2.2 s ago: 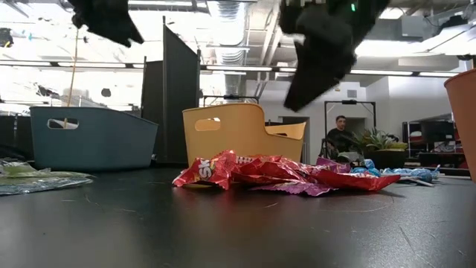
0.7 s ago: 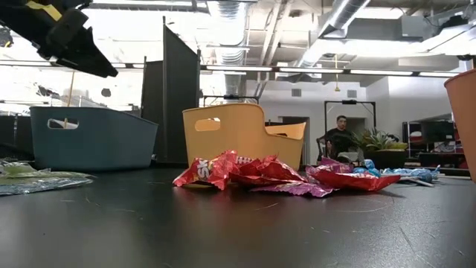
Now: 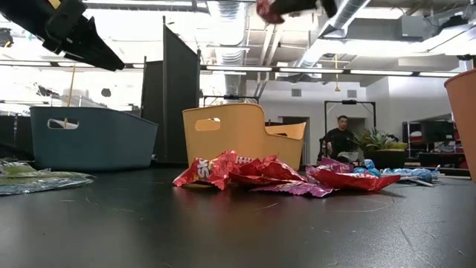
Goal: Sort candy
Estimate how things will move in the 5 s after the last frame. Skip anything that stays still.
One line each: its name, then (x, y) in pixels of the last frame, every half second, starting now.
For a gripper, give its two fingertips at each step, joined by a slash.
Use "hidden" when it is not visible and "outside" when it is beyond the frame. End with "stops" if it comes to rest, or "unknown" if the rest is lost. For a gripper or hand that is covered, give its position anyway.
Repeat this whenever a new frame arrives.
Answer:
red candy packet: (268, 11) (257, 63) hidden hidden hidden hidden hidden hidden hidden hidden hidden
purple candy packet: (329, 167) (329, 167) (329, 167) (329, 167) (325, 171) (316, 141) hidden hidden (262, 38) hidden hidden
robot's left gripper: (117, 67)/(124, 67) (121, 64)/(128, 61) (122, 65)/(129, 63) (121, 67)/(129, 65) (123, 63)/(131, 61) stops
robot's right gripper: (270, 14)/(270, 14) (256, 61)/(263, 65) (254, 55)/(271, 63) (292, 87)/(295, 95) (325, 167)/(330, 162) (327, 160)/(328, 160) outside outside (253, 53)/(259, 56) (277, 59)/(287, 66) (352, 106)/(363, 108)

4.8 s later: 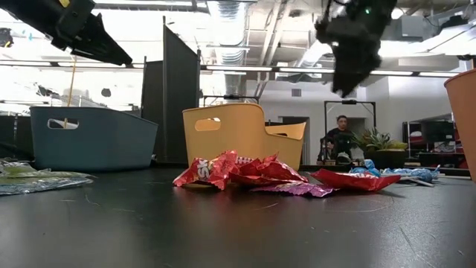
blue lollipop: (396, 172) (396, 172) (396, 172) (395, 169) (394, 164) (393, 162) hidden hidden hidden hidden hidden
robot's left gripper: (123, 62)/(131, 62) (124, 63)/(133, 63) (124, 63)/(133, 63) (124, 63)/(133, 63) (124, 63)/(133, 64) (124, 63)/(133, 64) (124, 63)/(133, 64) (124, 64)/(133, 63) (124, 68)/(133, 69) stops
robot's right gripper: (332, 93)/(342, 97) (370, 123)/(379, 123) (402, 162)/(409, 159) (401, 180)/(410, 177) (403, 179)/(403, 179) (355, 128)/(355, 128) (343, 11)/(343, 11) (424, 21)/(424, 21) outside outside (357, 80)/(364, 89)

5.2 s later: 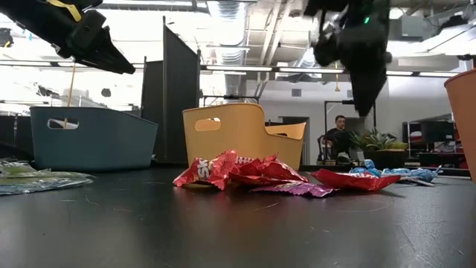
blue lollipop: (371, 171) (371, 171) (371, 171) (372, 172) (375, 172) (379, 171) (385, 172) (388, 171) (377, 155) (358, 135) hidden
blue lollipop: (360, 174) (360, 174) (360, 174) (359, 175) (358, 175) (360, 175) (363, 176) (364, 176) (356, 176) (343, 176) (345, 176)
robot's right gripper: (359, 111)/(363, 116) (372, 153)/(371, 152) (365, 163)/(364, 161) (376, 170)/(376, 165) (368, 173)/(368, 169) (369, 174)/(368, 170) (383, 183)/(374, 174) (379, 184)/(376, 182) (372, 167)/(371, 166) (340, 127)/(339, 127) (418, 60)/(415, 62)

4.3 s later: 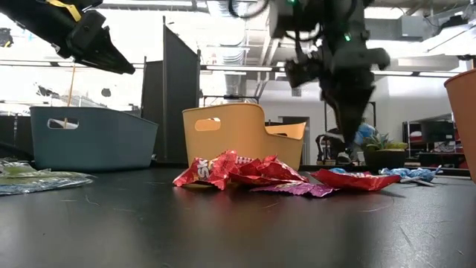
red candy packet: (356, 180) (356, 180) (356, 180) (356, 180) (356, 180) (356, 180) (356, 180) (358, 180) (314, 85) (272, 12) (254, 78)
robot's left gripper: (124, 71)/(134, 71) (124, 71)/(134, 72) (127, 74)/(134, 75) (145, 77)/(148, 78) (148, 92)/(149, 98) (155, 91)/(154, 97) (156, 85)/(158, 92) (156, 85)/(157, 93) (111, 115)/(101, 121) (80, 127)/(56, 134) (64, 135)/(29, 143)
robot's right gripper: (349, 140)/(348, 141) (372, 98)/(371, 99) outside outside outside (339, 50)/(344, 64) (348, 163)/(342, 153) (363, 189)/(357, 183) (309, 78)/(309, 79) (269, 15)/(269, 15) (250, 81)/(258, 80)

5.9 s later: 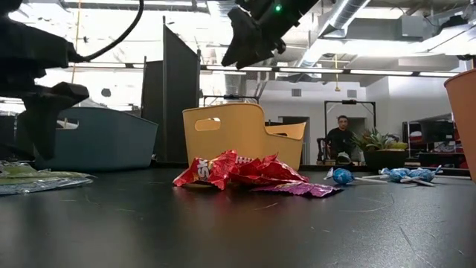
green candy in clear wrapper: (16, 168) (21, 167) (51, 147) (126, 83) hidden hidden hidden hidden hidden hidden hidden
red candy packet: hidden hidden hidden hidden hidden hidden hidden hidden (282, 151) (264, 78) hidden
robot's left gripper: (50, 158)/(9, 164) (42, 186)/(2, 197) (61, 146)/(59, 146) (122, 86)/(122, 86) (109, 91)/(115, 96) (155, 79)/(160, 84) (162, 85)/(162, 84) (141, 98)/(135, 96) (133, 105)/(126, 105) (133, 106)/(126, 105) (135, 103)/(130, 102)
robot's right gripper: (224, 65)/(238, 67) (223, 63)/(238, 66) (218, 52)/(232, 57) (225, 31)/(239, 33) (226, 30)/(240, 32) (260, 54)/(269, 59) (279, 129)/(291, 122) (280, 177)/(293, 166) (280, 164)/(281, 163) (259, 49)/(259, 49) (254, 66)/(261, 65)

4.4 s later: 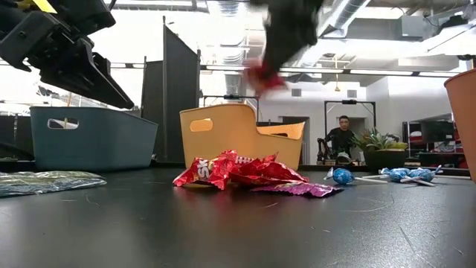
blue lollipop: (347, 176) (347, 176) (347, 176) (347, 176) (347, 176) (345, 176) (336, 165) (370, 75) hidden hidden hidden
robot's left gripper: (133, 106)/(126, 105) (135, 104)/(129, 103) (135, 104)/(129, 102) (134, 104)/(128, 103) (134, 104)/(129, 102) (135, 103)/(129, 102) (136, 102)/(130, 101) (137, 101)/(132, 100) (137, 100)/(133, 100) (148, 102)/(153, 99) (160, 116)/(162, 120)
robot's right gripper: (262, 78)/(262, 78) (257, 57)/(261, 57) (257, 70)/(272, 69) (333, 105)/(330, 110) (338, 160)/(337, 158) (342, 187)/(344, 182) (335, 167)/(336, 167) (359, 67)/(359, 67) outside outside (475, 8)/outside

